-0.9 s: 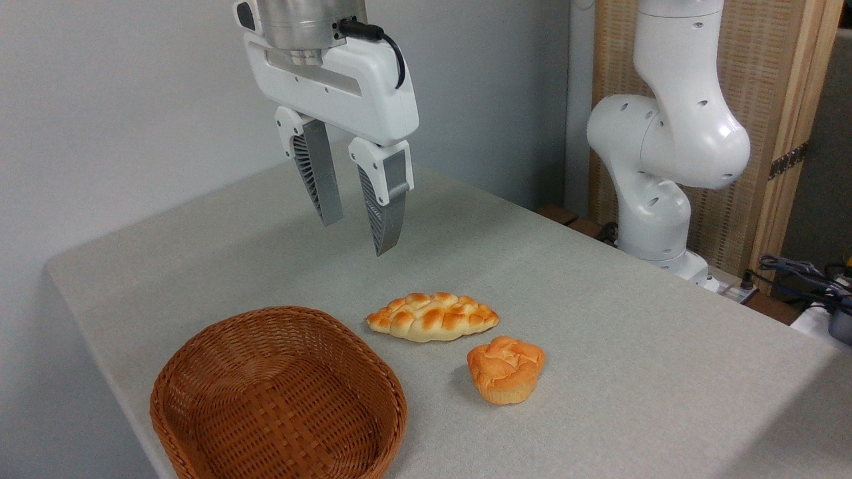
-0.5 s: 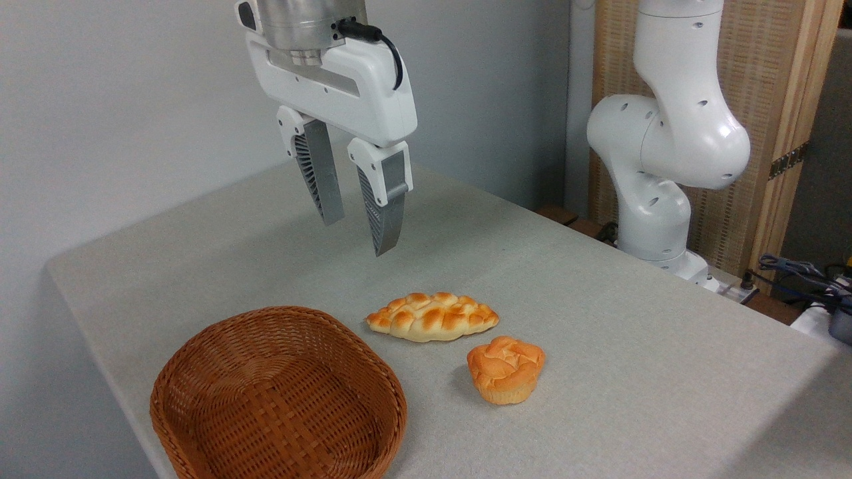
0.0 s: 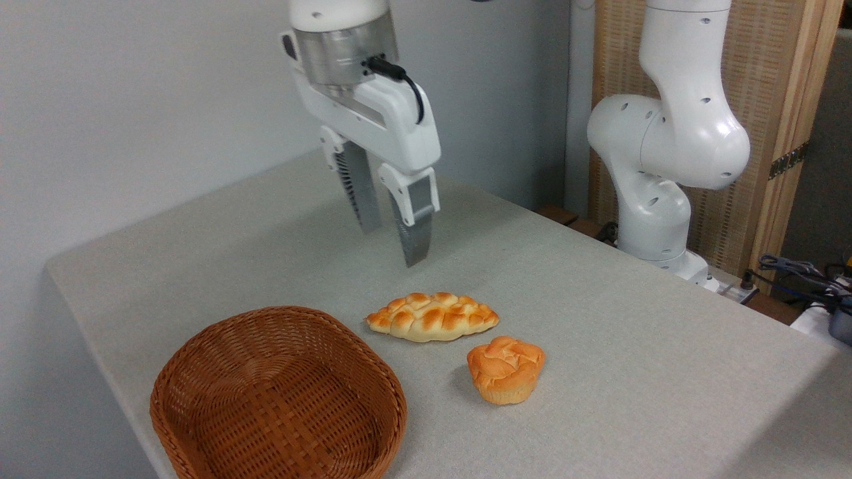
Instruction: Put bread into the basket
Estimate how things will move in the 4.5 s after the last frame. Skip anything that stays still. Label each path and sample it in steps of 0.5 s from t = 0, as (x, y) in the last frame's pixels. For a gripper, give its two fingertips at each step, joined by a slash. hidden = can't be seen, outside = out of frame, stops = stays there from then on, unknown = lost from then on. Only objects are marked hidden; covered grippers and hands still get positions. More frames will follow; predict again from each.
round orange bread roll: (506, 370) (506, 370) (506, 370) (506, 370) (505, 370) (468, 356) (379, 331) (306, 350) (261, 372) (260, 386)
robot gripper: (371, 230)/(415, 263) (444, 301)/(484, 336) (483, 339)/(519, 373) (492, 348)/(523, 378) (496, 351)/(520, 376) (462, 338)/(482, 360) (375, 314)/(396, 334) (301, 334)/(323, 354) (254, 342)/(281, 367) (249, 335)/(284, 369)

